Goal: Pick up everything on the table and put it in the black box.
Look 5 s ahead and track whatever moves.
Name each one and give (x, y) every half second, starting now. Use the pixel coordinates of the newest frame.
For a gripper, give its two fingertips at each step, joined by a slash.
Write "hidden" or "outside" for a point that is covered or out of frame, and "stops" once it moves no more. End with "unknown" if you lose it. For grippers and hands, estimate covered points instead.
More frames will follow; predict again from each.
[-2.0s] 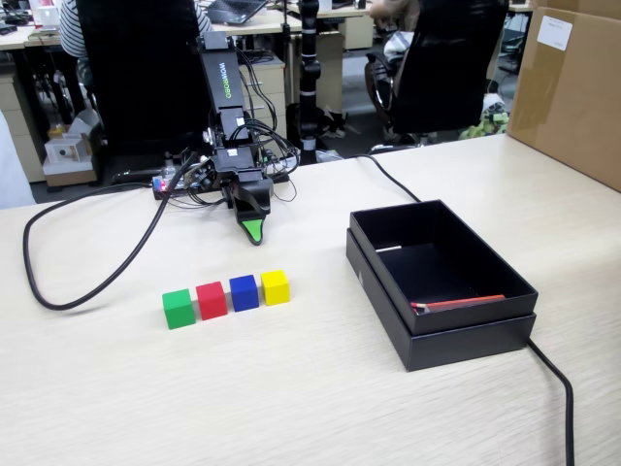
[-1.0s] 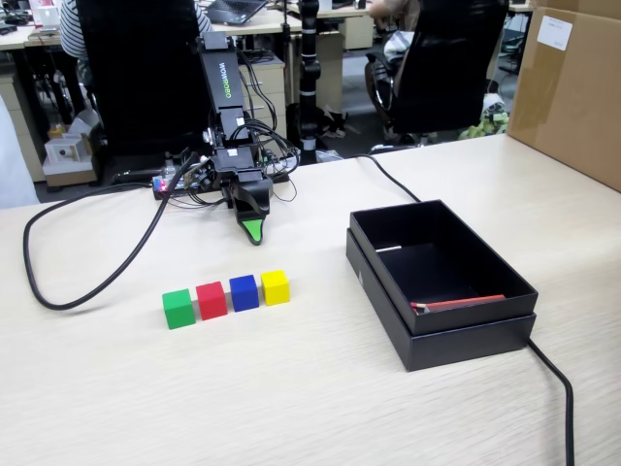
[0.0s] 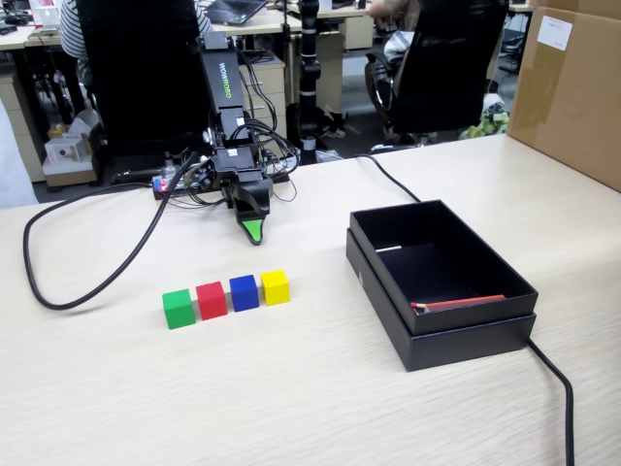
green cube: (179, 309) (179, 309) (179, 309) (179, 309) (179, 309) (180, 308) (170, 285) (324, 215) (401, 238) (409, 268) (411, 278)
black robot gripper: (257, 244)/(255, 219) (238, 242)/(235, 229) (218, 240)/(215, 239) (199, 238)/(195, 249) (181, 289)/(176, 313) (183, 307)/(177, 330) (173, 288)/(163, 306) (313, 227)/(330, 231) (387, 249)/(419, 250) (393, 274)/(429, 276) (389, 219)/(433, 207)

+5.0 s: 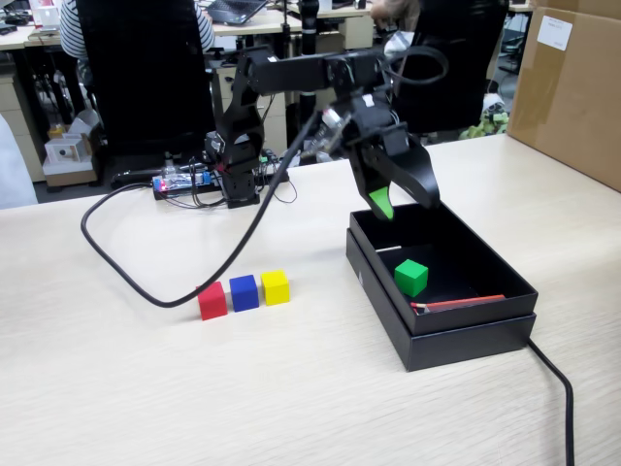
red cube: (212, 301) (212, 301) (212, 301) (212, 301) (253, 274) (322, 230) (388, 210) (395, 247) (398, 264) stops
black robot gripper: (389, 219)/(433, 207) (253, 221)/(270, 217) (219, 258)/(220, 273) (214, 288)/(213, 311) (249, 276)/(256, 296) (312, 237)/(331, 245) (375, 219)/(403, 220) (382, 248)/(415, 251) (368, 238)/(408, 239) (292, 223)/(314, 220) (239, 255)/(248, 265)

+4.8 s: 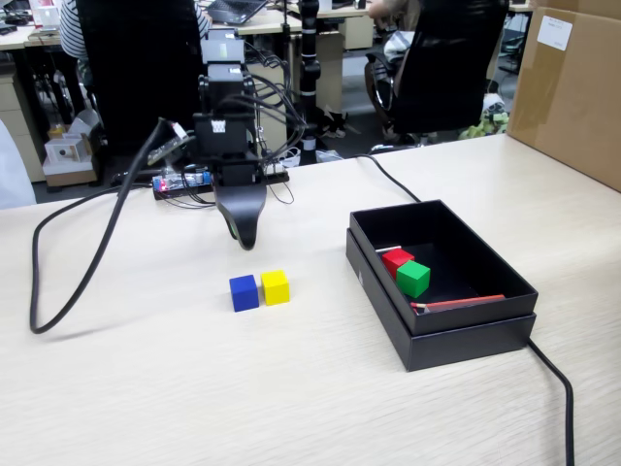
blue cube: (244, 293) (244, 293) (243, 290) (303, 251) (397, 212) (401, 239) (403, 250) stops
yellow cube: (275, 287) (275, 287) (275, 287) (275, 287) (275, 287) (275, 287) (275, 287) (275, 287) (294, 268) (342, 220) (405, 195)
black robot gripper: (239, 242)/(248, 249) (241, 274)/(247, 288) (240, 289)/(242, 305) (294, 252)/(304, 260) (379, 214)/(408, 211) (379, 228)/(418, 225) (326, 234)/(354, 238) (271, 251)/(282, 265) (285, 261)/(295, 276) (327, 224)/(345, 229) (386, 204)/(414, 204)

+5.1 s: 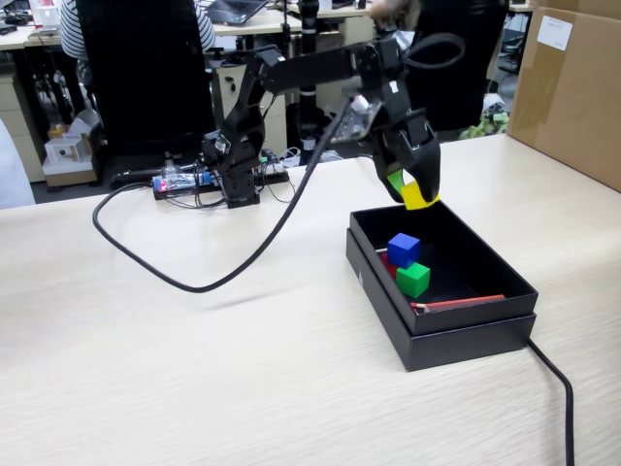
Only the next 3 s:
yellow cube: (419, 193) (416, 238) (422, 259) stops
black robot gripper: (400, 202)/(431, 202) (402, 239)/(433, 242) (400, 206)/(444, 199) (280, 178)/(293, 161) (258, 227)/(261, 214) (255, 244)/(253, 219) (255, 244)/(253, 219)

